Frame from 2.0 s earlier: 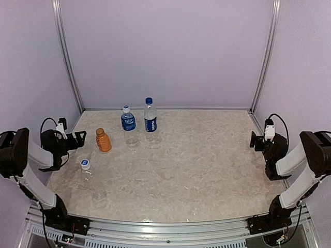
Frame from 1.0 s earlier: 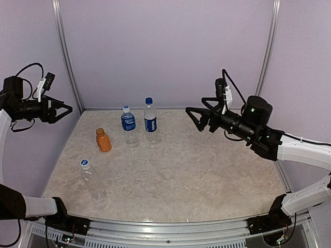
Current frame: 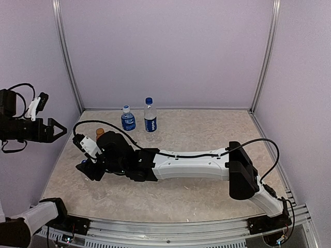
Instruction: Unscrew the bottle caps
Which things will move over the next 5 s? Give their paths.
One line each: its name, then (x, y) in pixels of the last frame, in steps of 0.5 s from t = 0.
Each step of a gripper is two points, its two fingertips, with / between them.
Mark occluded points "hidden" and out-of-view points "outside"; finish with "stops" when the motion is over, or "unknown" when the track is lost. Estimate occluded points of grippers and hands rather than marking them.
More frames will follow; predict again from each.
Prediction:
clear unlabeled plastic bottle: (94, 183) (109, 157) (128, 126) (119, 119) (115, 123) (110, 117) (105, 110) (104, 112) (103, 116) (98, 140) (98, 146)
white and blue bottle cap: (85, 164) (110, 135) (142, 99) (137, 90) (131, 95) (131, 100) (132, 106) (131, 110) (129, 114) (122, 139) (122, 143)
robot's left gripper: (51, 130)/(66, 131) (54, 130)/(68, 131) (86, 115)/(88, 129) (108, 122)/(110, 141) (115, 128)/(116, 139) (102, 111)/(106, 125) (101, 102)/(104, 116) (100, 100)/(103, 113) (100, 103)/(103, 116) (93, 144)/(92, 158) (95, 149)/(93, 162)
robot's right gripper: (78, 168)/(86, 157) (84, 167)/(88, 161) (132, 101)/(138, 99) (127, 91)/(132, 89) (122, 96)/(126, 94) (132, 105)/(152, 99) (132, 107)/(144, 106) (130, 111)/(136, 110) (131, 112)/(135, 112) (121, 150)/(122, 140) (126, 159)/(122, 135)

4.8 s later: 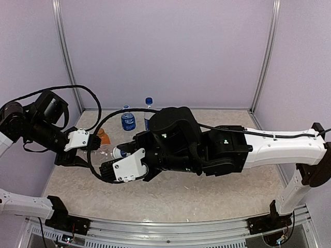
clear unlabeled plastic bottle: (96, 154) (100, 132) (104, 114) (104, 113) (104, 115) (100, 135) (95, 162) (98, 157) (104, 141) (108, 127) (108, 126)
white and blue bottle cap: (119, 152) (126, 127) (131, 107) (130, 107) (130, 110) (126, 132) (120, 161) (123, 154) (131, 134) (137, 120) (137, 118)
robot's left gripper: (92, 153)/(90, 166) (99, 132)/(101, 145) (99, 109)/(102, 121) (99, 106)/(102, 118) (99, 108)/(102, 120) (95, 136)/(96, 148) (94, 163)/(91, 175) (96, 162)/(93, 173) (102, 142)/(103, 153) (105, 121)/(107, 131) (106, 121)/(108, 131)
robot's right gripper: (123, 156)/(120, 147) (131, 148)/(141, 114) (123, 111)/(137, 106) (130, 105)/(140, 105) (129, 110)/(132, 110) (119, 137)/(123, 131) (122, 166)/(120, 156) (125, 168)/(122, 142) (125, 152)/(140, 115) (126, 113)/(150, 106) (135, 108)/(155, 107)

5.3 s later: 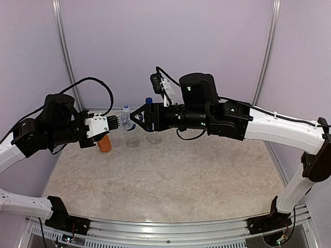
clear unlabeled plastic bottle: (109, 125) (107, 127) (94, 165) (95, 167) (97, 162) (97, 142) (97, 137) (95, 137) (93, 136) (93, 136) (134, 130)
white and blue bottle cap: (138, 117) (132, 119) (119, 164) (123, 161) (134, 159) hidden hidden (209, 171) stops
robot's left gripper: (106, 121)/(108, 131) (104, 126)/(106, 136) (93, 168)/(90, 178) (95, 170)/(91, 180) (94, 169)/(91, 179) (96, 144)/(96, 153) (95, 142)/(96, 151) (93, 142)/(93, 151) (94, 142)/(93, 152) (95, 141)/(94, 150) (96, 131)/(96, 159)
robot's right gripper: (131, 117)/(144, 115) (132, 121)/(135, 120) (122, 168)/(121, 159) (126, 168)/(123, 160) (141, 143)/(143, 133) (207, 152)/(211, 150) (203, 175)/(213, 171) (148, 142)/(166, 127) (100, 127)/(107, 104) (98, 119)/(100, 110) (98, 116)/(101, 109)

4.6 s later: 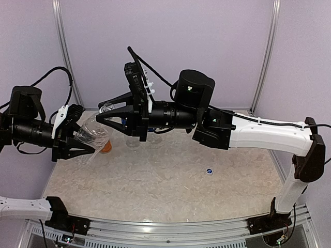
clear unlabeled plastic bottle: (93, 135) (145, 128) (198, 121) (220, 119) stops
small orange bottle: (103, 141) (103, 141) (103, 141) (103, 141) (103, 141) (103, 141) (103, 141) (103, 141) (103, 141) (102, 141) (94, 124)
robot's left gripper: (95, 140)/(95, 150) (97, 130)/(97, 159) (85, 137)/(96, 156) (73, 141)/(88, 150) (73, 141)/(88, 150) (71, 131)/(86, 140) (69, 122)/(85, 122) (90, 126)/(104, 129) (97, 130)/(106, 133) (98, 132)/(103, 133) (78, 108)/(83, 112)
robot's right gripper: (98, 117)/(99, 110) (101, 117)/(105, 110) (198, 94)/(204, 93) (218, 101)/(223, 100) (213, 104)/(225, 103) (208, 96)/(226, 94) (189, 90)/(207, 85) (181, 99)/(200, 94) (183, 102)/(202, 97) (183, 104)/(203, 98) (156, 112)/(174, 96)

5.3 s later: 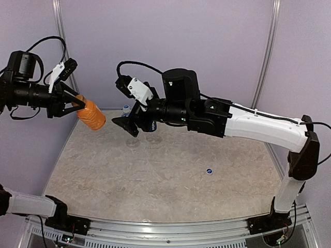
small orange bottle: (89, 113) (92, 128) (91, 125) (95, 116) (92, 109) (90, 109) (85, 111) (84, 108) (85, 109) (95, 114) (108, 113)
robot's left gripper: (81, 99)/(84, 105) (86, 111)/(87, 118) (84, 107)/(86, 117) (80, 113)/(88, 127) (92, 109)/(97, 116) (92, 109)/(97, 116) (81, 106)/(88, 120) (82, 105)/(89, 120) (82, 104)/(89, 119) (77, 102)/(89, 125) (60, 114)/(73, 132)
robot's right gripper: (114, 120)/(129, 95) (96, 141)/(104, 114) (95, 141)/(99, 126) (94, 133)/(101, 120) (90, 127)/(99, 115) (85, 131)/(98, 111) (100, 119)/(116, 98) (85, 105)/(101, 93) (86, 105)/(94, 99) (98, 109)/(105, 105) (114, 105)/(121, 103)

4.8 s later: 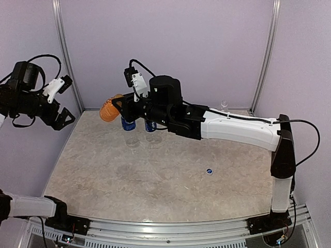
small orange bottle: (112, 108) (99, 123) (93, 128) (94, 136) (97, 141) (99, 142) (100, 142) (102, 140) (102, 140) (100, 143) (97, 152)
robot's left gripper: (59, 106)/(74, 120) (73, 118)/(81, 146) (87, 117)/(96, 143) (90, 126)/(94, 139) (92, 137)/(96, 151) (95, 136)/(98, 150) (96, 136)/(99, 150) (97, 135)/(101, 149) (98, 132)/(101, 146) (97, 140)/(99, 154) (96, 163)/(93, 177)
robot's right gripper: (114, 102)/(121, 99) (105, 117)/(111, 115) (100, 118)/(105, 116) (99, 119)/(106, 117) (108, 133)/(123, 128) (107, 134)/(116, 131) (110, 135)/(116, 134) (112, 135)/(117, 134) (113, 137)/(117, 136) (111, 145)/(114, 138) (111, 167)/(107, 156)

